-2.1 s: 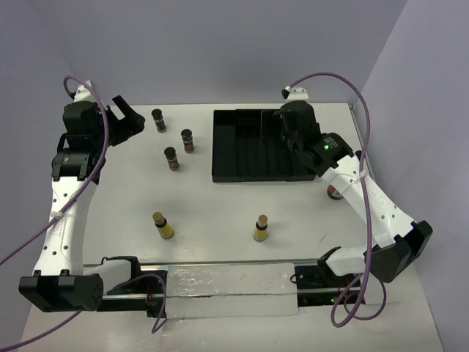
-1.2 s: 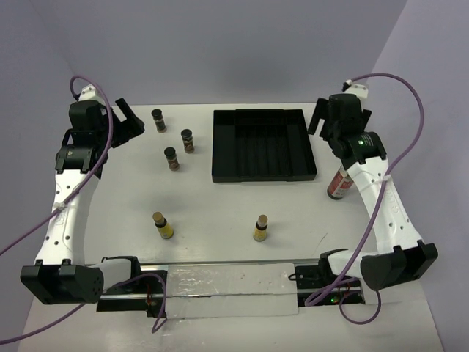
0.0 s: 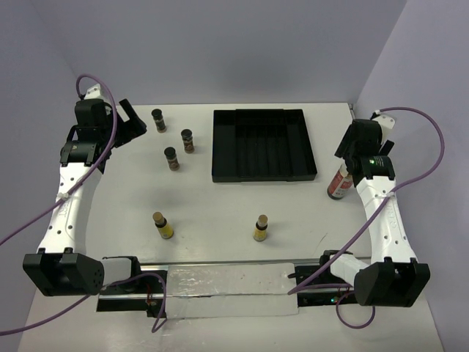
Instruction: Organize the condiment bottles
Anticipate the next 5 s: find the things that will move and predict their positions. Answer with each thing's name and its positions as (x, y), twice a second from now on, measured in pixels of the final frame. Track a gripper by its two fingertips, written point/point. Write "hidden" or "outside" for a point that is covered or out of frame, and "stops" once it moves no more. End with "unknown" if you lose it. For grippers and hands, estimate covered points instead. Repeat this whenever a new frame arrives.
tall red-label bottle: (344, 178) (344, 178) (345, 165) (347, 144) (315, 121) (308, 119) (307, 121) (305, 126) (301, 128) stops
robot's left gripper: (121, 136)/(144, 124) (121, 136)/(144, 124) (121, 136)/(144, 124) (121, 137)/(144, 126) (119, 141)/(143, 129) (117, 142)/(141, 130) (116, 143)/(140, 130) (115, 144)/(139, 131) (115, 146)/(139, 133) (114, 149)/(139, 137) (115, 151)/(139, 138)
robot's right gripper: (348, 151)/(370, 162) (352, 153)/(366, 160) (354, 154)/(364, 159) (362, 126)/(372, 131) (323, 92)/(333, 96) (313, 94)/(323, 97) (312, 96)/(322, 99) (309, 104)/(318, 107) (303, 106)/(313, 108) (294, 96)/(318, 103) (298, 82)/(324, 90)

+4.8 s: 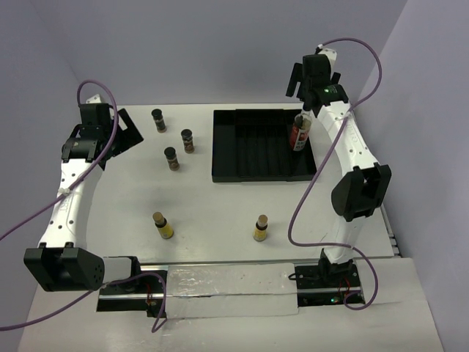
small yellow-label bottle: (261, 228) (261, 228) (261, 228) (261, 228) (261, 228) (261, 228) (264, 222) (262, 164) (271, 113) (272, 107) (273, 108)
robot's right gripper: (295, 90)/(320, 97) (282, 91)/(312, 96) (249, 194)/(274, 182) (255, 219)/(277, 205) (253, 222)/(269, 210) (254, 225)/(266, 215) (259, 221)/(266, 215) (254, 156)/(263, 153) (271, 100)/(280, 101) (269, 90)/(277, 91) (272, 99)/(279, 100)

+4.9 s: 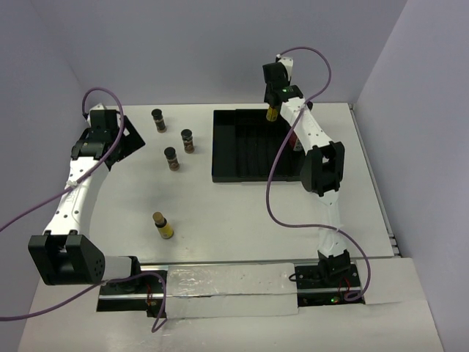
robot's left gripper: (117, 158)/(139, 144) (114, 158)/(137, 143) (112, 159)/(135, 144) (112, 158)/(135, 144) (112, 160)/(135, 145) (112, 161)/(135, 146) (127, 183)/(152, 171) (149, 209)/(172, 197) (148, 225)/(168, 212) (151, 223)/(163, 216) (152, 217)/(160, 214)
robot's right gripper: (272, 97)/(279, 99) (271, 101)/(278, 103) (270, 103)/(278, 104) (269, 103)/(277, 104) (260, 101)/(281, 104) (259, 88)/(282, 92) (260, 58)/(287, 63) (250, 77)/(276, 80) (249, 83)/(275, 85) stops

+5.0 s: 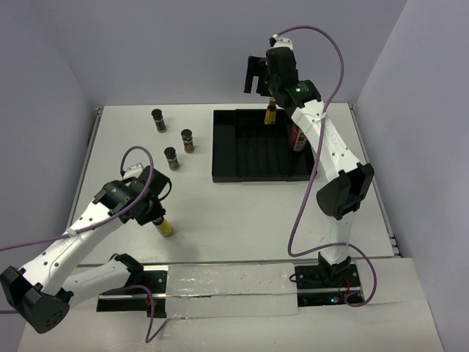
small yellow-label bottle: (161, 224) (181, 182) (188, 171) (193, 169) stops
robot's left gripper: (152, 217)/(160, 214) (175, 174)/(183, 172) (185, 161)/(193, 160) (188, 163)/(196, 161) (189, 163)/(196, 162) (181, 163)/(204, 159) (122, 142)/(145, 128) (95, 157)/(117, 140) (100, 160)/(121, 143) stops
robot's right gripper: (247, 84)/(273, 86) (251, 90)/(277, 92) (260, 93)/(287, 96) (260, 96)/(287, 99) (260, 97)/(287, 99) (259, 97)/(286, 100) (219, 112)/(245, 110) (174, 163)/(197, 153) (181, 166)/(201, 157) (186, 167)/(197, 161) (187, 164)/(194, 160)

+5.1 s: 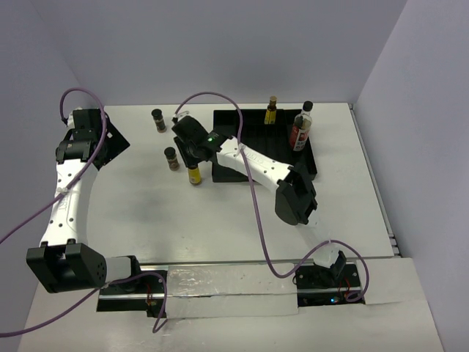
small yellow-label bottle: (193, 170) (218, 118) (243, 100) (251, 98) (251, 103) (250, 105) (247, 108) (248, 108) (252, 109) stops
robot's right gripper: (187, 160)/(194, 157) (223, 101)/(231, 100) (250, 79)/(258, 81) (252, 87)/(259, 88) (251, 93)/(258, 94) (248, 95)/(256, 96) (246, 98)/(253, 99) (246, 99)/(253, 100) (249, 102)/(256, 103) (242, 100)/(261, 103) (237, 88)/(259, 91)

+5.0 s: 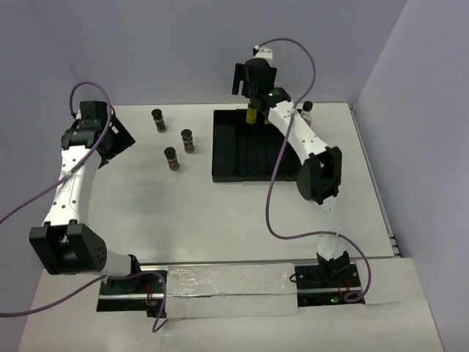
black-capped spice jar: (188, 141) (188, 141) (188, 141) (188, 141) (188, 141) (188, 141) (194, 133) (212, 114) (222, 108) (223, 117) (225, 123)
robot's left gripper: (108, 160)/(130, 145) (127, 146)/(149, 134) (165, 136)/(187, 131) (174, 137)/(195, 134) (179, 136)/(196, 133) (182, 135)/(193, 133) (183, 132)/(194, 130) (207, 102)/(218, 100) (214, 103)/(225, 102) (218, 114)/(228, 114) (220, 117)/(230, 117)
robot's right gripper: (237, 86)/(259, 88) (202, 100)/(226, 98) (253, 128)/(279, 127) (296, 137)/(325, 141) (300, 138)/(329, 142) (300, 138)/(329, 142) (301, 138)/(330, 142) (303, 139)/(332, 144) (305, 140)/(335, 145) (304, 143)/(333, 147) (303, 145)/(332, 149)

